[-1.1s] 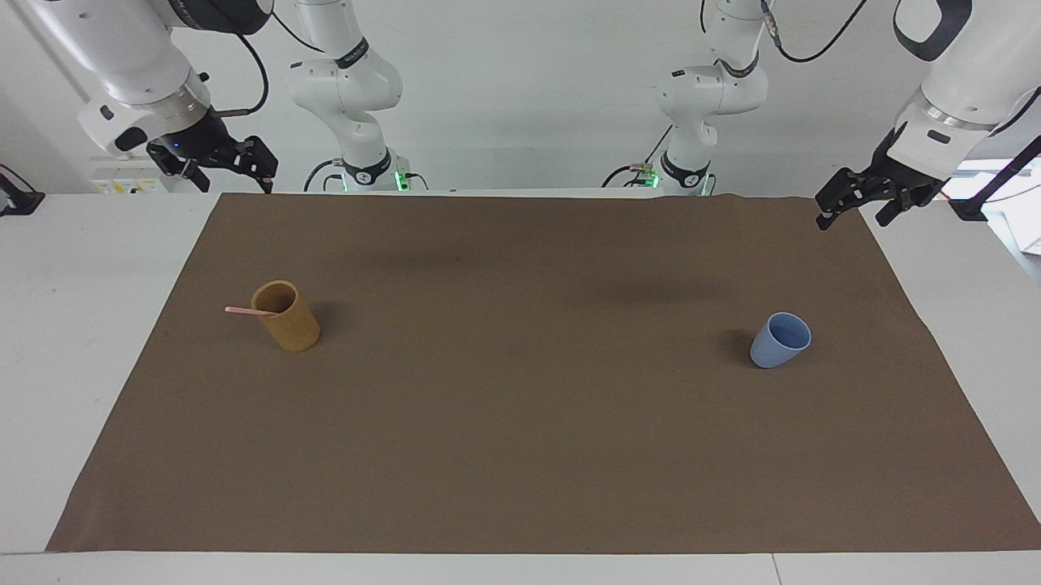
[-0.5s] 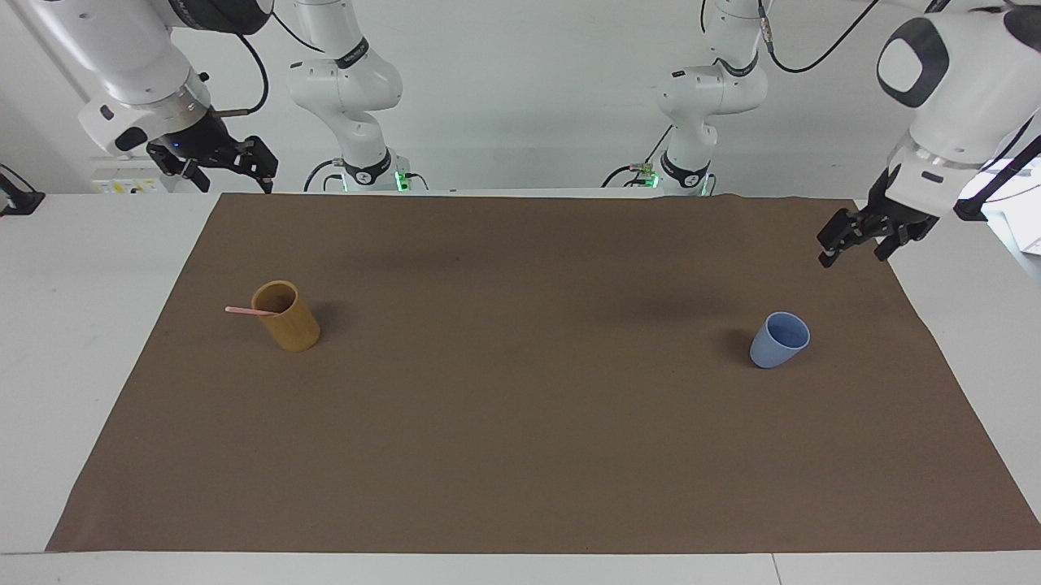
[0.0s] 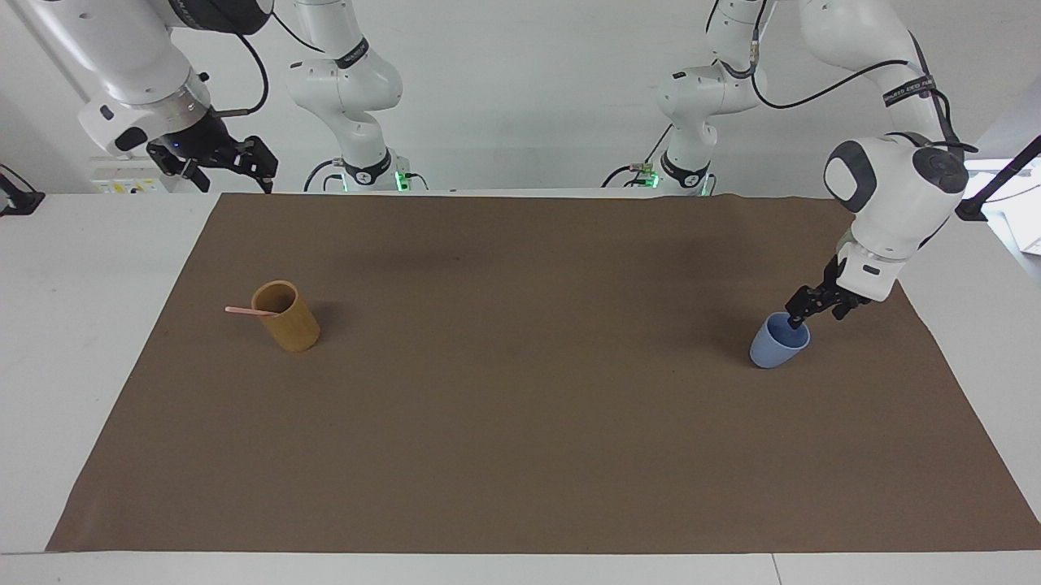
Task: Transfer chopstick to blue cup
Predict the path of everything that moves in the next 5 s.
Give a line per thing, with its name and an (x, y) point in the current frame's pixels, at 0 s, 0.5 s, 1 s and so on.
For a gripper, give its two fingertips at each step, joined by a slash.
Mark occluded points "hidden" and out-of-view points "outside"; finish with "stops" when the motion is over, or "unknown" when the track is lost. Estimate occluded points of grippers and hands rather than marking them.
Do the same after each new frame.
blue cup: (779, 340) (754, 345) (700, 349) (580, 318) stops
pink chopstick: (255, 312) (255, 312) (255, 312) (255, 312) (255, 312) (255, 312) (255, 312) (255, 312) (255, 312) (253, 310) (241, 280)
robot's left gripper: (796, 324)/(837, 315) (799, 330)/(813, 326) (713, 346)/(714, 345) (596, 313)/(599, 313) (607, 308)/(643, 299) (787, 242)/(838, 232) (824, 229)/(876, 220) stops
robot's right gripper: (208, 187)/(266, 189) (203, 188)/(261, 190) (195, 190)/(253, 193) (195, 190)/(253, 193) (196, 190)/(255, 193) (198, 219)/(258, 218) (212, 279)/(261, 277) (222, 304)/(263, 302) (233, 313)/(262, 310) (238, 319)/(251, 318) (227, 300)/(232, 299)

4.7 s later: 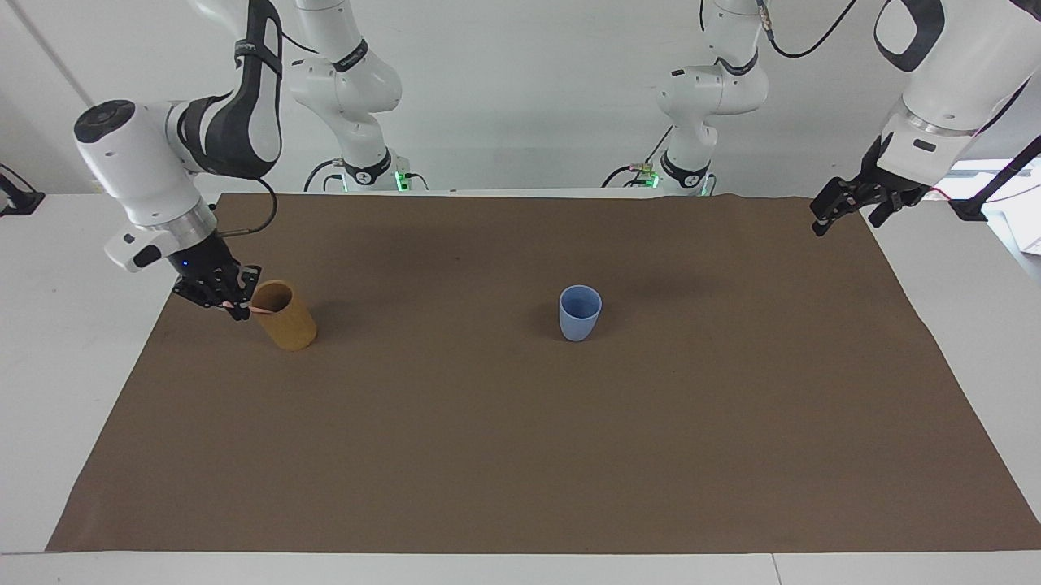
pink chopstick: (252, 309) (233, 259) (375, 228) (503, 257) (568, 281) (571, 301) (570, 311) stops
robot's right gripper: (240, 317)/(245, 317) (214, 263)/(219, 262) (366, 229)/(372, 228) (538, 261)/(543, 260) (562, 286)/(567, 286) (545, 290)/(582, 285) (392, 275)/(452, 278) (237, 186)/(301, 192) (197, 180)/(259, 183) (198, 174)/(260, 176) (191, 172)/(252, 176)

